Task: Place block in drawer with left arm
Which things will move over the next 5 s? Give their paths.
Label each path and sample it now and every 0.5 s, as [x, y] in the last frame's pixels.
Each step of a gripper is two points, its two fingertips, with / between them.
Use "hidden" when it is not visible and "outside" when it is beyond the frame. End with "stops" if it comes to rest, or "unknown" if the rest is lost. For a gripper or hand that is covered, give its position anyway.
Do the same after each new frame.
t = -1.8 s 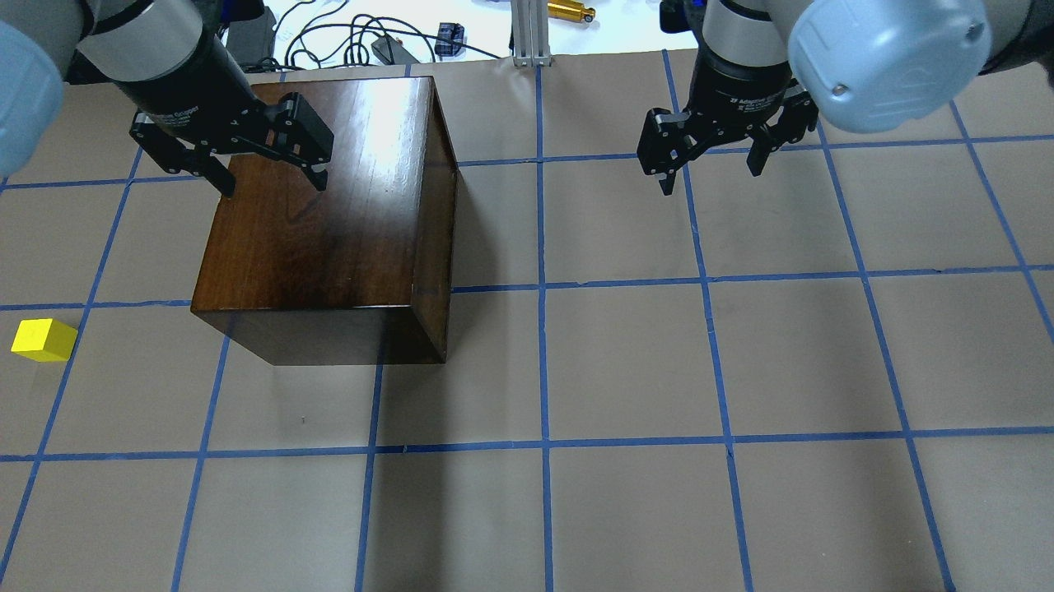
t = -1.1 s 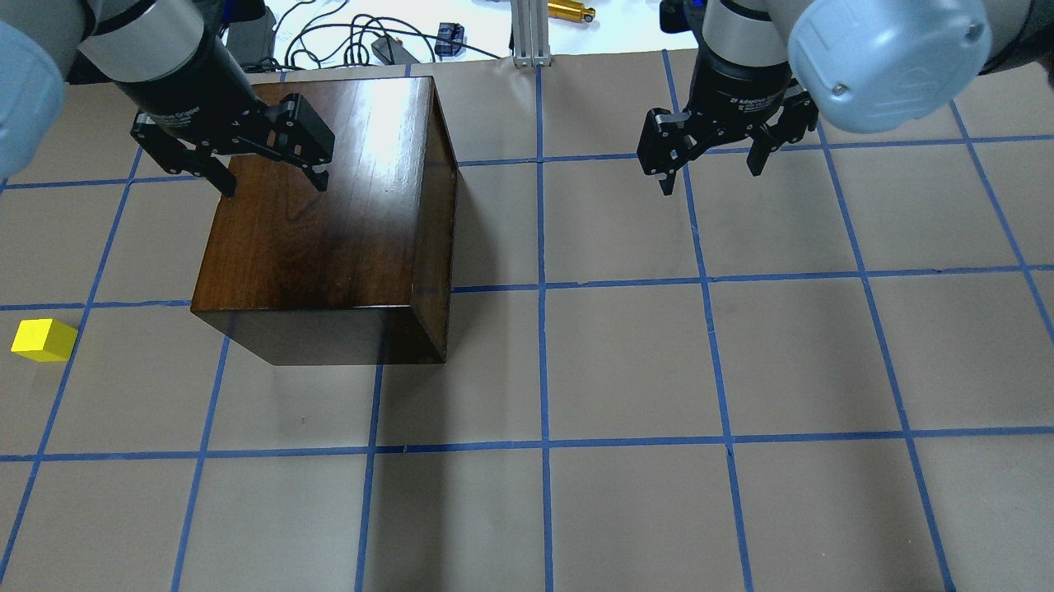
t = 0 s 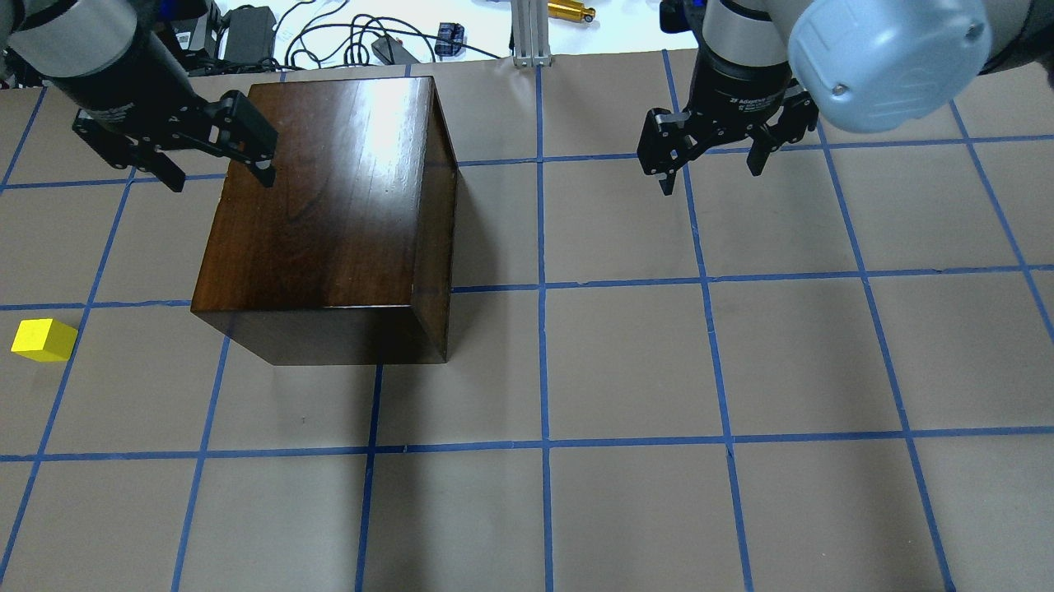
wooden drawer: hidden hidden hidden hidden hidden hidden hidden hidden [277, 215] [265, 217] [235, 219]
left gripper: [178, 187]/[268, 183] [70, 201]/[149, 202] [4, 215]/[73, 215] [14, 228]/[74, 220] [49, 236]/[98, 221] [113, 238]/[150, 218] [153, 229]/[183, 206] [193, 220]/[217, 194] [197, 221]/[219, 196] [184, 225]/[211, 202] [150, 237]/[174, 214]

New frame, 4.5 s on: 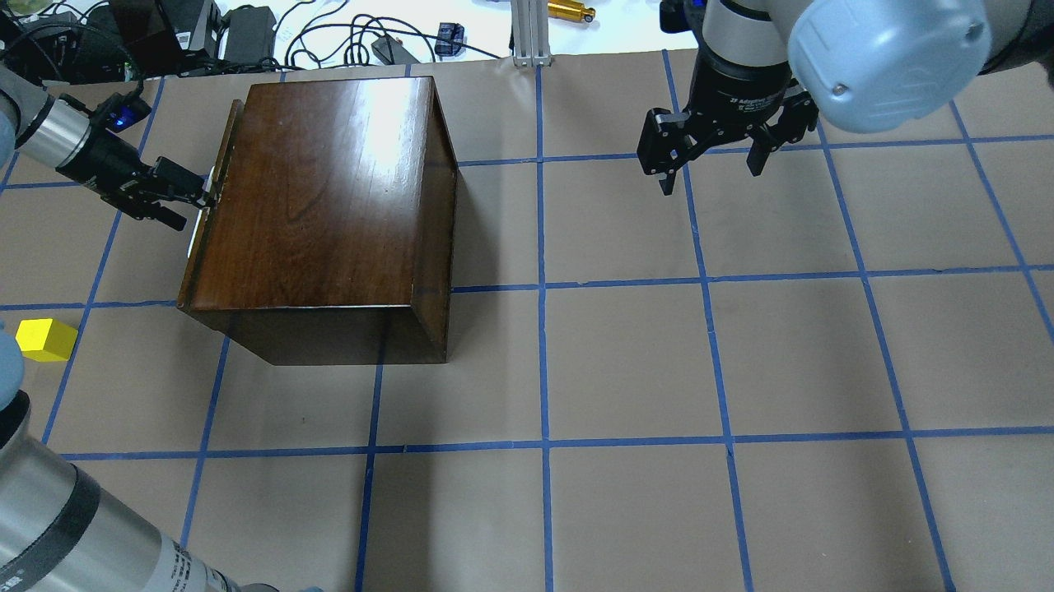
wooden drawer: [263, 217] [233, 219] [207, 221] [186, 224] [178, 224] stops
left gripper: [183, 225]/[211, 202] [148, 237]/[172, 214] [116, 248]/[140, 226] [91, 258]/[117, 237] [69, 256]/[100, 239] [28, 236]/[76, 227] [7, 257]/[30, 252] outside outside outside [180, 160]/[269, 161]

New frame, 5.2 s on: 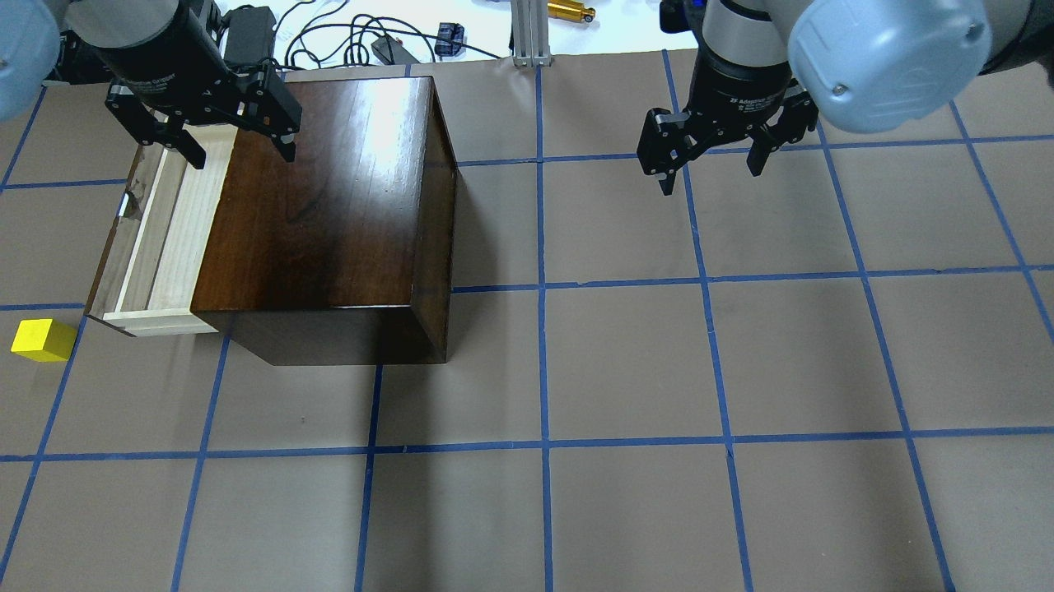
left gripper: [199, 164]/[290, 158] [204, 166]/[295, 158] [204, 166]/[294, 159] [174, 159]/[263, 161] [78, 159]/[162, 173] outside outside outside outside [22, 301]/[10, 360] [38, 308]/[26, 367]

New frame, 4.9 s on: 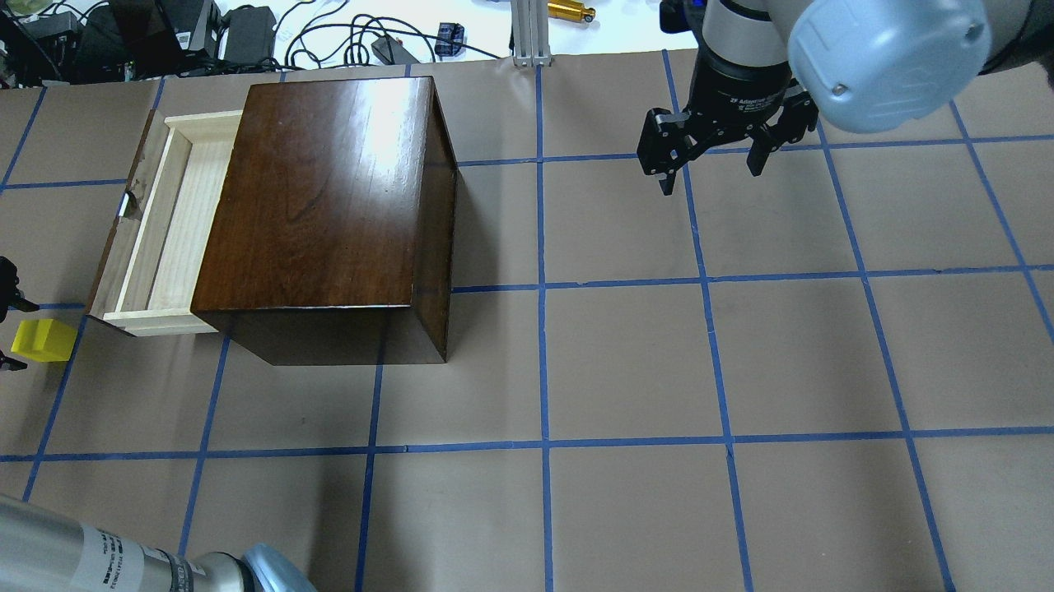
yellow block: [44, 340] [44, 340] [46, 340] [47, 338] [46, 337] [46, 337] [40, 330] [22, 291] [16, 234] [81, 189] [156, 183]
left gripper: [36, 307]/[25, 367] [48, 311]/[38, 368] [58, 316]/[49, 365] [55, 317]/[49, 360] [49, 314]/[46, 359] [49, 314]/[46, 359] [43, 307]/[40, 351] [22, 267]/[23, 314] [12, 208]/[20, 259] [75, 162]/[87, 217] [151, 157]/[160, 210]

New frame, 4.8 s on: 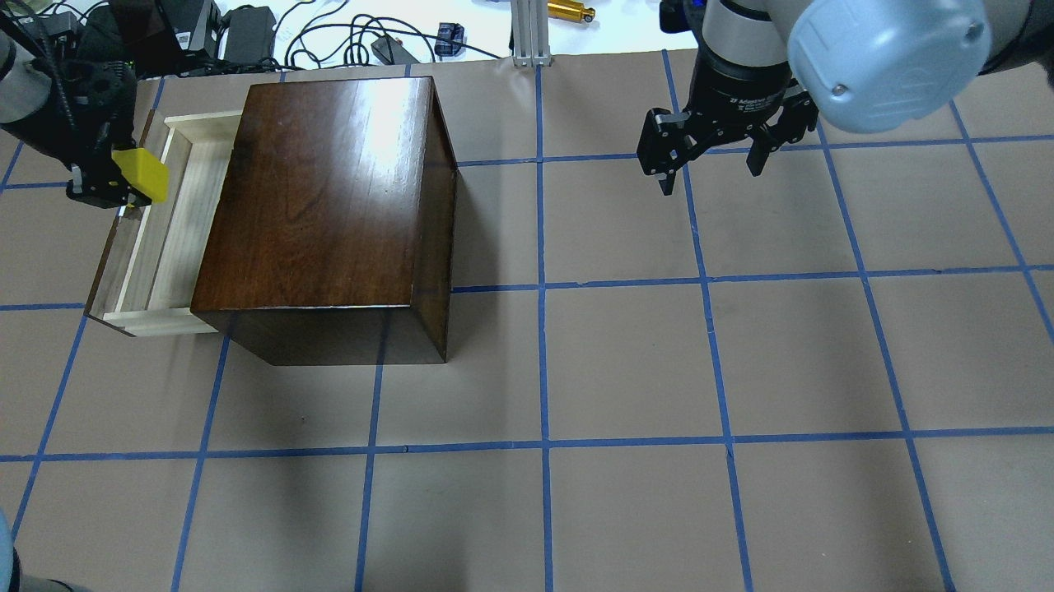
yellow block: [140, 174] [178, 196] [196, 208] stops
left gripper: [135, 150]/[145, 202] [173, 168]/[182, 220] [193, 178]/[201, 231] [191, 161]/[193, 221] [168, 146]/[176, 213] [151, 147]/[177, 215] [185, 157]/[241, 210] [241, 181]/[328, 196] [266, 204]/[362, 201] [283, 207]/[377, 203] [288, 206]/[380, 204]

